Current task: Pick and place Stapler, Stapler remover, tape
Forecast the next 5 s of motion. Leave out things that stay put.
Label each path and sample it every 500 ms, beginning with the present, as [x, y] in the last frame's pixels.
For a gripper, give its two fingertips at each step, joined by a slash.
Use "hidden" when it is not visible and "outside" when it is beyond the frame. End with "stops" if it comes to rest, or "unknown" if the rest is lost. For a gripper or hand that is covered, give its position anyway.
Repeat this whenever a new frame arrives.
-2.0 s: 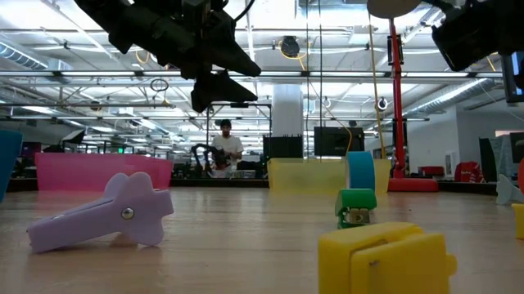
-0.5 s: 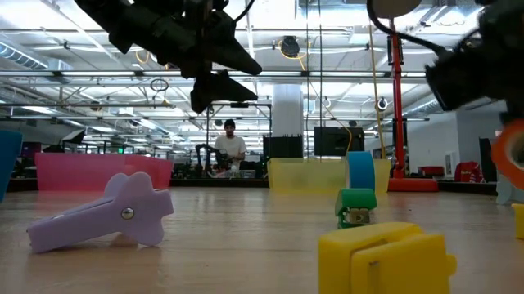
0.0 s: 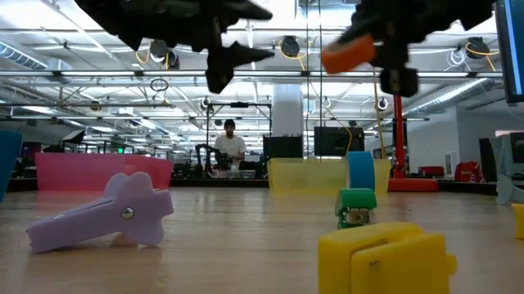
orange tape roll: [348, 54] [300, 39] [296, 32] [283, 30] [245, 58] [200, 93] [143, 121] [121, 144] [120, 166] hidden hidden
robot's left gripper: [272, 52]/[271, 17] [276, 43]/[276, 9] [276, 49]/[278, 16] [275, 50]/[276, 17] [271, 46]/[271, 30] [244, 81]/[246, 68] [122, 120]/[131, 118] [121, 146]/[130, 145] [122, 168]/[130, 166] [116, 176]/[129, 174] [107, 172]/[133, 168]
robot's right gripper: [335, 44]/[338, 58] [289, 30]/[290, 43] [284, 20]/[285, 33] [268, 17]/[268, 30] [271, 2]/[271, 30] [274, 10]/[277, 61] [275, 4]/[276, 55] [275, 2]/[276, 53] [274, 1]/[275, 52] [272, 8]/[273, 56] [271, 7]/[271, 55]

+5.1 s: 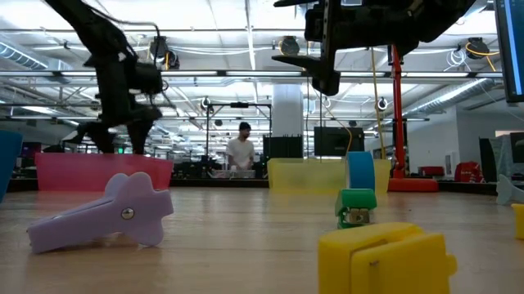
robot's left gripper: [114, 163]/[140, 158] [159, 103]/[176, 87] [173, 94]/[187, 74] [174, 92]/[189, 70] [178, 83]/[194, 60] [177, 82]/[194, 57] stops
robot's right gripper: [271, 7]/[271, 55] [273, 9]/[273, 57] outside/[283, 39] [358, 66]/[340, 83] [381, 106]/[357, 108] [397, 138]/[367, 133] [388, 151]/[359, 143] [374, 169]/[346, 156] [360, 166]/[337, 152] [359, 191]/[338, 171] [356, 184]/[336, 166]

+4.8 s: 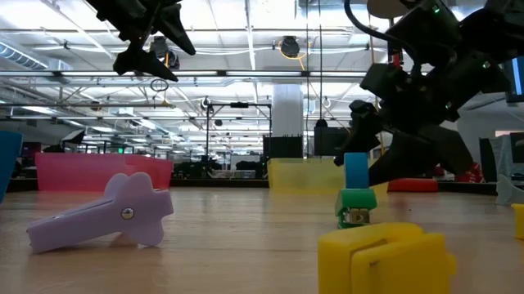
blue tape roll: [356, 176] [345, 183] [327, 193] [323, 193] [323, 193] [323, 192] [327, 187] [267, 42] [260, 7] stops
robot's left gripper: [179, 80]/[196, 56] [179, 80]/[196, 56] [180, 80]/[197, 55] [180, 79]/[196, 55] [180, 79]/[196, 55] [180, 79]/[196, 55] [182, 77]/[197, 52] [197, 56]/[210, 21] [234, 21]/outside [258, 16]/outside outside
robot's right gripper: [356, 184]/[335, 166] [346, 174]/[333, 162] [327, 157]/[327, 157] [319, 144]/[313, 143] [319, 168]/[312, 166] [316, 199]/[307, 193] [311, 188]/[310, 187] [260, 48]/[260, 49] [253, 11]/[253, 13] stops

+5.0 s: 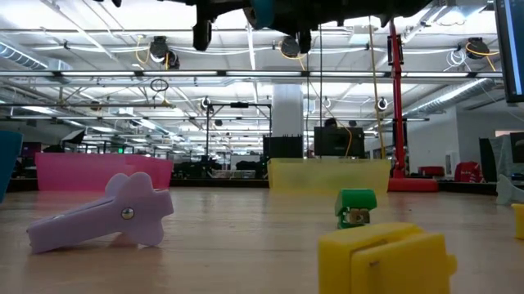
blue tape roll: [259, 8] [257, 5] [219, 49] [93, 117] hidden hidden hidden hidden hidden hidden hidden
robot's left gripper: outside outside [228, 42]/[229, 37] [108, 121]/[112, 121] [109, 158]/[113, 159] [102, 175]/[108, 176] [96, 174]/[114, 176] [113, 138]/[135, 135] [153, 93]/[168, 81] [175, 72]/[185, 58] [175, 72]/[185, 58]
robot's right gripper: [251, 13]/[251, 15] [251, 9]/[251, 13] [261, 30]/[265, 49] [269, 31]/[273, 48] [270, 33]/[274, 51] [270, 33]/[274, 50] [272, 38]/[276, 55] [355, 96]/[358, 108] [458, 124]/[470, 126] outside outside

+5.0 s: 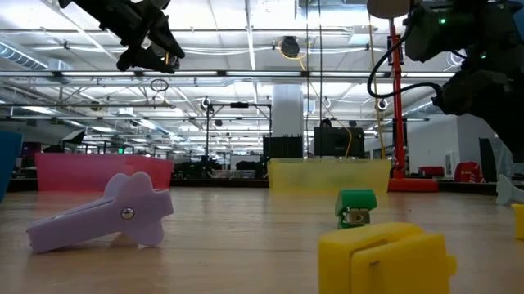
small green stapler: hidden hidden hidden hidden hidden hidden hidden [363, 58] [340, 95] [317, 131] [298, 161]
robot's left gripper: [175, 72]/[185, 58] [175, 72]/[185, 58] [175, 73]/[185, 58] [175, 73]/[185, 58] [175, 72]/[185, 58] [175, 72]/[185, 58] [175, 72]/[185, 59] [181, 65]/[187, 50] [169, 64]/[168, 45] [150, 63]/[145, 43] [150, 65]/[146, 45]
robot's right gripper: outside outside outside outside outside outside [471, 54]/[476, 65] [352, 55]/[353, 63] [322, 82]/[325, 86] [298, 126]/[301, 127] [296, 166]/[300, 166]

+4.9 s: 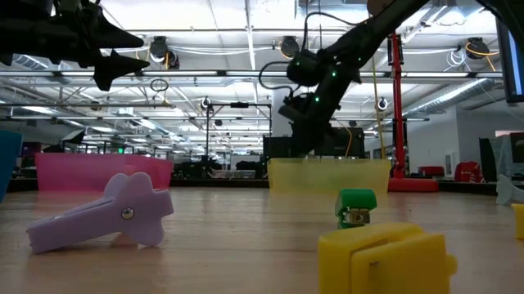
robot's left gripper: [150, 65]/[146, 45] [150, 65]/[146, 45] [150, 66]/[145, 46] [148, 73]/[144, 53] [148, 73]/[144, 52] [148, 74]/[145, 51] [148, 73]/[144, 52] [148, 71]/[142, 49] [145, 75]/[139, 53] stops
robot's right gripper: [293, 158]/[297, 159] [295, 167]/[301, 168] [286, 128]/[292, 135] [348, 65]/[339, 80] [481, 47]/[443, 66] [459, 87]/[427, 97] outside outside outside outside outside

